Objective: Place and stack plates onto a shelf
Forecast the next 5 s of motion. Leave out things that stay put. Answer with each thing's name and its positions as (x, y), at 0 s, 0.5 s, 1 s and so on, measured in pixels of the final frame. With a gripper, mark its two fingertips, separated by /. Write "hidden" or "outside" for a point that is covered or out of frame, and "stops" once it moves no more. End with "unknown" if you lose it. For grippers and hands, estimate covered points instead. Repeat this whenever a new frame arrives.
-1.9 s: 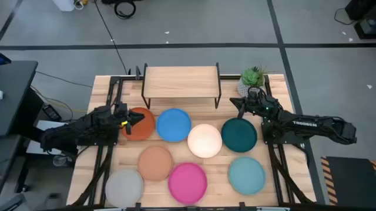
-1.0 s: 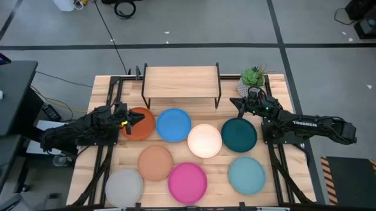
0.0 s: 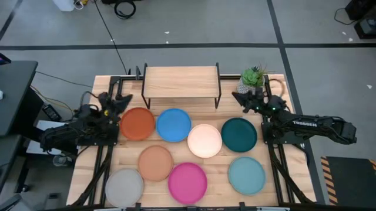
dark teal plate: (239, 135) (239, 135) (239, 135) (239, 135) (239, 135) (239, 135) (239, 135) (238, 134) (227, 128) (213, 119) (198, 97)
robot's left gripper: (133, 94)/(132, 96) (119, 86)/(118, 87) (130, 87)/(131, 90) (136, 85)/(140, 91) (136, 85)/(139, 90) (136, 85)/(139, 90) (136, 85)/(139, 91) (136, 85)/(139, 91) (136, 86)/(139, 93) stops
robot's right gripper: (233, 92)/(233, 92) (225, 106)/(225, 106) (235, 108)/(235, 107) (236, 115)/(238, 111) (236, 116)/(238, 112) (233, 126)/(235, 122) (228, 148)/(229, 142) (230, 152)/(231, 146) (232, 149)/(232, 149) (226, 146)/(226, 145) (203, 109)/(203, 109)

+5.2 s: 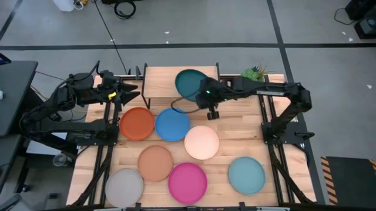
dark teal plate: (192, 85) (198, 79) (197, 79) (197, 79) (197, 79) (197, 79) (197, 79) (198, 79) (199, 79) (199, 79) hidden
orange plate: (137, 124) (137, 124) (137, 124) (137, 124) (137, 124) (137, 125) (137, 128) (139, 131) (149, 131) (186, 88) (190, 84)
robot's left gripper: (139, 87)/(141, 92) (139, 88)/(141, 94) (143, 95)/(145, 101) (140, 128)/(143, 135) (143, 137)/(146, 144) (140, 135)/(143, 142) (135, 138)/(137, 142) (138, 150)/(138, 150) (146, 141)/(146, 142) (181, 102)/(181, 103) (196, 92)/(196, 92)
robot's right gripper: (200, 102)/(200, 101) (203, 94)/(203, 93) (203, 93)/(203, 89) (215, 99)/(216, 94) (214, 101)/(215, 96) (211, 98)/(212, 92) (210, 97)/(211, 92) (210, 97)/(211, 91) (211, 93)/(211, 88) (222, 79)/(224, 74) (226, 81)/(228, 76)

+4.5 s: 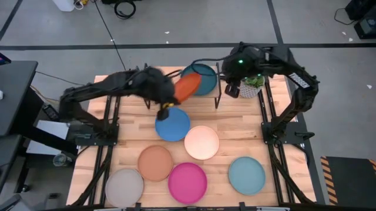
orange plate: (186, 88) (190, 84) (194, 80) (197, 76) stops
peach plate: (155, 163) (155, 163) (155, 163) (155, 163) (155, 163) (155, 163) (155, 163) (155, 163) (157, 150) (162, 117) (165, 89)
robot's left gripper: (181, 102)/(181, 103) (196, 92)/(196, 92) (197, 90)/(196, 95) (189, 102)/(188, 108) (177, 136)/(175, 141) (158, 153)/(158, 158) (149, 146)/(151, 151) (146, 147)/(147, 151) (146, 151)/(146, 151) (148, 124)/(148, 124) (149, 80)/(149, 80)

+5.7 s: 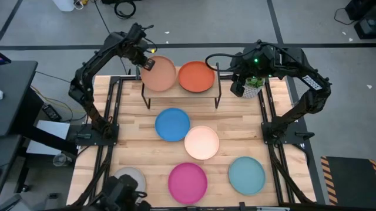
peach plate: (159, 73) (162, 76) (164, 80) stops
grey plate: (126, 187) (126, 187) (126, 187) (126, 187) (126, 187) (126, 187) (126, 187) (126, 187) (128, 189) (136, 182) (157, 128)
robot's left gripper: (145, 65)/(145, 65) (150, 68)/(150, 69) (151, 69)/(153, 70) (161, 73)/(162, 77) (160, 129)/(158, 133) (146, 166)/(145, 170) (138, 170)/(136, 174) (139, 168)/(137, 172) (136, 171)/(136, 172) (135, 168)/(135, 168) (149, 119)/(149, 119)
robot's right gripper: (225, 76)/(227, 71) (225, 76)/(227, 71) (225, 76)/(227, 71) (225, 76)/(227, 71) (224, 74)/(226, 69) (224, 75)/(226, 69) (224, 75)/(226, 69) (223, 74)/(226, 69) (223, 74)/(226, 69) (224, 74)/(226, 69) (221, 69)/(223, 63)

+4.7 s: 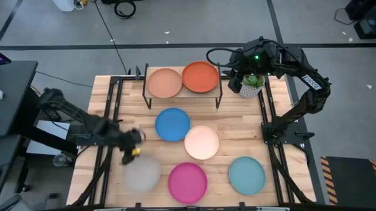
grey plate: (142, 174) (162, 110) (164, 82) (164, 81) (164, 85) stops
magenta plate: (187, 183) (187, 183) (187, 183) (187, 183) (187, 183) (187, 183) (187, 183) (187, 183) (187, 183) (188, 169) (189, 148)
robot's left gripper: (139, 155)/(139, 155) (148, 100)/(148, 100) (149, 75)/(149, 75) (150, 74)/(151, 74) (153, 68)/(157, 70) (173, 111)/(172, 116) (180, 135)/(179, 140) (180, 156)/(180, 161) (177, 164)/(179, 168) (174, 168)/(176, 170) (174, 151)/(174, 151)
robot's right gripper: (223, 72)/(225, 66) (221, 69)/(223, 63) (221, 69)/(223, 64) (221, 69)/(223, 64) (221, 69)/(223, 63) (221, 69)/(223, 63) (221, 70)/(223, 64) (225, 77)/(227, 71) (225, 79)/(225, 73) (224, 80)/(225, 74) (222, 80)/(222, 74)

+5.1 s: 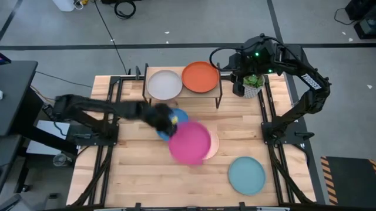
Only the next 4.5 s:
magenta plate: (190, 143) (188, 72) (199, 73) (200, 76) stops
blue plate: (172, 124) (172, 124) (172, 124) (172, 124) (172, 124) (172, 124) (172, 123) (172, 123) (171, 121) (194, 111)
robot's left gripper: (176, 133)/(176, 133) (172, 68)/(172, 68) (183, 66)/(183, 66) (185, 63)/(188, 65) (186, 103)/(185, 108) (179, 132)/(178, 135) (173, 138)/(173, 142) (173, 138)/(173, 142) (171, 137)/(171, 137) (187, 122)/(187, 123)
robot's right gripper: (220, 78)/(221, 72) (218, 66)/(219, 60) (221, 60)/(223, 54) (223, 56)/(226, 51) (226, 54)/(229, 49) (228, 58)/(230, 53) (227, 59)/(230, 54) (227, 60)/(229, 55) (228, 61)/(230, 56) (228, 56)/(231, 51)

